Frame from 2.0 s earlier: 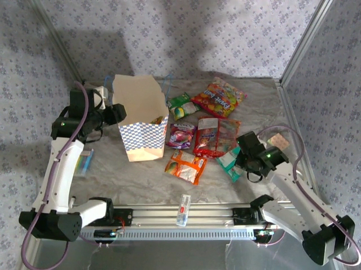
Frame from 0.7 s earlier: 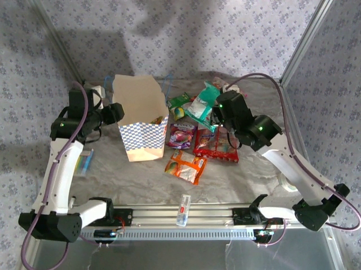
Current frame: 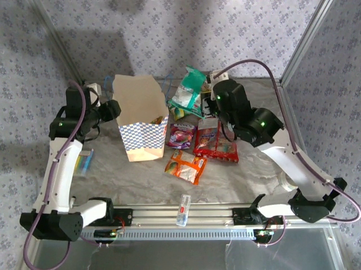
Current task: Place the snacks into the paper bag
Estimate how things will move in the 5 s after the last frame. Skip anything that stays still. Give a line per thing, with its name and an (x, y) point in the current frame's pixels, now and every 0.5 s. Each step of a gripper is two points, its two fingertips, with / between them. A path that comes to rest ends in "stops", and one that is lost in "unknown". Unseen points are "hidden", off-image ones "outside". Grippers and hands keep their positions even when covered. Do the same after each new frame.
teal snack packet: (190, 93) (178, 85) (160, 82) (146, 82) (140, 93) (138, 100) (137, 104) (137, 109) (139, 117) (140, 124) (140, 124)
robot's left gripper: (104, 111)/(116, 107) (107, 110)/(116, 106) (109, 107)/(116, 103) (112, 108)/(117, 105) stops
robot's right gripper: (205, 94)/(206, 94) (191, 86)/(192, 85) (171, 80)/(172, 79) (157, 80)/(158, 80) (150, 91)/(151, 91) (148, 97)/(148, 97) (146, 98)/(147, 98) (146, 102)/(147, 102) (143, 104)/(149, 100) (139, 109)/(145, 104) (140, 107)/(146, 102)

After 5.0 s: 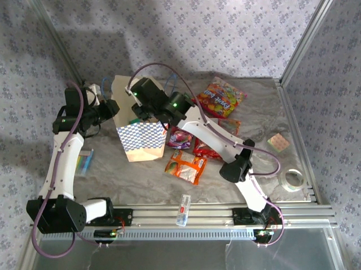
robot's right gripper: (138, 108)/(144, 103) (150, 110)/(157, 105) (168, 118)/(176, 113) (195, 123)/(207, 120) (204, 134)/(217, 133) (200, 152)/(215, 152) (197, 162)/(213, 165) (194, 168)/(211, 173) (189, 170)/(206, 175) (187, 170)/(203, 176) (185, 170)/(201, 175)

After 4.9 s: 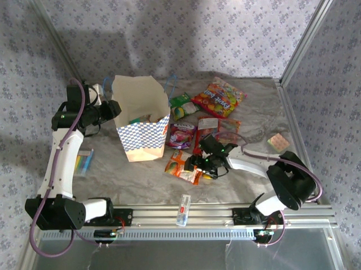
orange snack packet: (186, 167) (185, 167) (184, 166) (184, 166) (183, 164) (183, 159) (186, 151) (191, 138) (192, 124) (192, 110) (174, 98)
robot's right gripper: (187, 170)/(202, 176) (184, 169)/(199, 174) (188, 170)/(196, 173) (190, 170)/(192, 170) (190, 169)/(191, 169) (192, 164)/(192, 164) (194, 158)/(194, 158) (200, 147)/(200, 147) (209, 133)/(210, 133) (210, 119)/(210, 119) (188, 104)/(189, 104)

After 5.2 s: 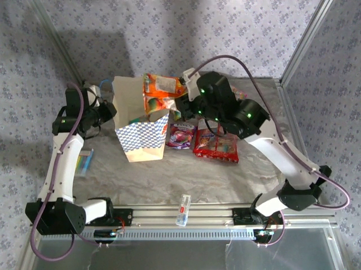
orange snack packet: (165, 95) (148, 89) (142, 97) (139, 99) (141, 108) (145, 120) (147, 125) hidden hidden hidden hidden
robot's right gripper: (177, 100)/(177, 99) (160, 94)/(160, 94) (156, 99)/(157, 98) (154, 101)/(154, 101) (146, 104)/(146, 104) (144, 108)/(147, 107) (142, 110)/(152, 104) (143, 109)/(153, 104) (147, 109)/(157, 102) (157, 111)/(167, 104) (185, 110)/(197, 105)

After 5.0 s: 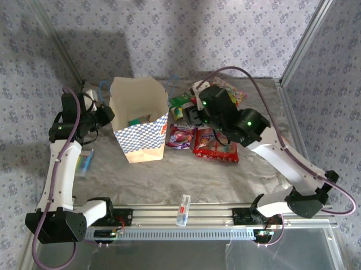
robot's right gripper: (186, 110)/(198, 106) (207, 113)/(219, 112) (210, 120)/(222, 121) (200, 124)/(214, 126) (190, 129)/(205, 132) (182, 131)/(196, 134) (178, 135)/(193, 138) (177, 139)/(192, 142) (176, 142)/(191, 145) (179, 144)/(189, 146) (183, 143)/(185, 143)

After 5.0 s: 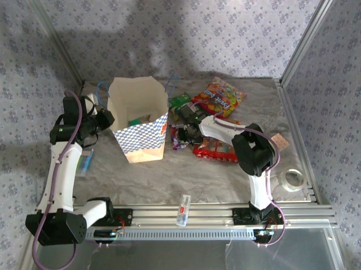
purple snack packet: (182, 137) (188, 133) (193, 120) (198, 113) (202, 101) (201, 91) (197, 85) (187, 77) (168, 72) (154, 78) (145, 83)
robot's left gripper: (109, 119)/(111, 117) (109, 119)/(111, 117) (109, 119)/(111, 117) (108, 119)/(111, 118) (109, 120)/(111, 118) (109, 120)/(111, 118) (108, 118)/(111, 117) (109, 115)/(113, 113) (110, 114)/(114, 112) stops
robot's right gripper: (183, 143)/(185, 143) (188, 139)/(189, 139) (191, 127)/(192, 127) (198, 118)/(198, 118) (201, 110)/(202, 110) (199, 104)/(200, 103) (193, 96)/(194, 96) (185, 87)/(186, 87) (160, 85)/(161, 85) (154, 88)/(154, 88) (144, 94)/(145, 94)

